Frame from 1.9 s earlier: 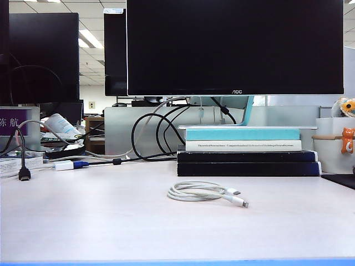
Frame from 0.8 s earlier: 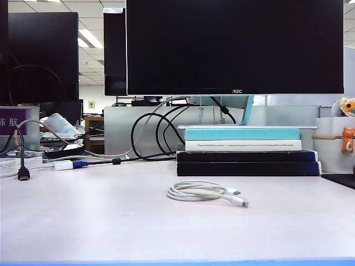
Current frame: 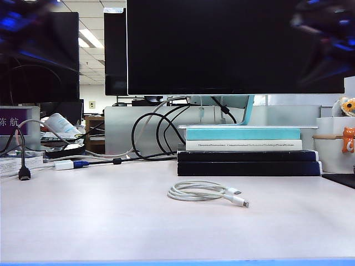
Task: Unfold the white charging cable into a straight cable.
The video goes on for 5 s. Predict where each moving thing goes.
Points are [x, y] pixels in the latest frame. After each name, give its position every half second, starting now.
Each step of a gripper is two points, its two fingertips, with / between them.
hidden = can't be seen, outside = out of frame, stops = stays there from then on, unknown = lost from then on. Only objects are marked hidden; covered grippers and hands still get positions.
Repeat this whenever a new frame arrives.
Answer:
white charging cable: [204, 192] [204, 192] [204, 192] [204, 192] [204, 191] [200, 175] [194, 107] [205, 50] [232, 22] [242, 2] [259, 4]
robot's left gripper: [77, 66]/[77, 66] [106, 90]/[107, 90] [132, 112]/[132, 112] [155, 159]/[177, 150] [164, 189]/[189, 191] [180, 188]/[182, 188] [177, 93]/[178, 92] [187, 53]/[188, 52] [211, 26]/[212, 24] outside [244, 1]/outside
robot's right gripper: [302, 83]/[302, 84] [277, 104]/[277, 104] [266, 136]/[266, 137] [264, 135]/[265, 135] [265, 138]/[266, 138] [264, 136]/[265, 136] [260, 79]/[260, 80] outside/[264, 9] outside outside outside

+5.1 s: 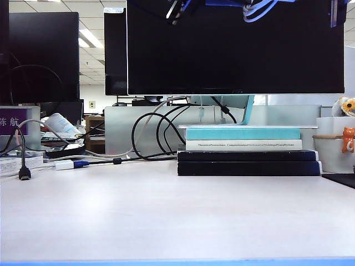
white charging cable: [263, 4] [246, 28] [241, 3] [256, 33] [303, 116] [310, 167] [317, 157] [310, 148] [290, 145] [277, 140] [252, 126]
robot's left gripper: outside [222, 33]/[224, 32] [224, 0]/outside outside [171, 46]/[204, 22] [192, 38]/[220, 2] [208, 31]/outside [187, 79]/[202, 53] [201, 35]/[218, 4] outside outside

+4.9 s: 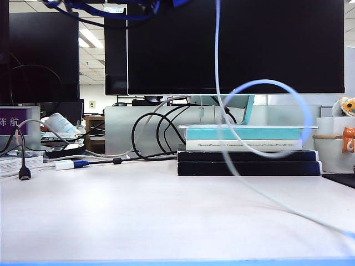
white charging cable: [260, 130] [194, 96] [174, 106] [157, 120] [132, 114] [160, 113] [233, 190] stops
robot's left gripper: outside [204, 17]/[212, 10] [170, 71]/[178, 71] [130, 94]/[139, 96] [92, 109]/[100, 113] [69, 117]/[81, 125] [49, 113]/[61, 123] [63, 79]/[76, 85] [54, 62]/[68, 67] [27, 45]/[44, 48] outside

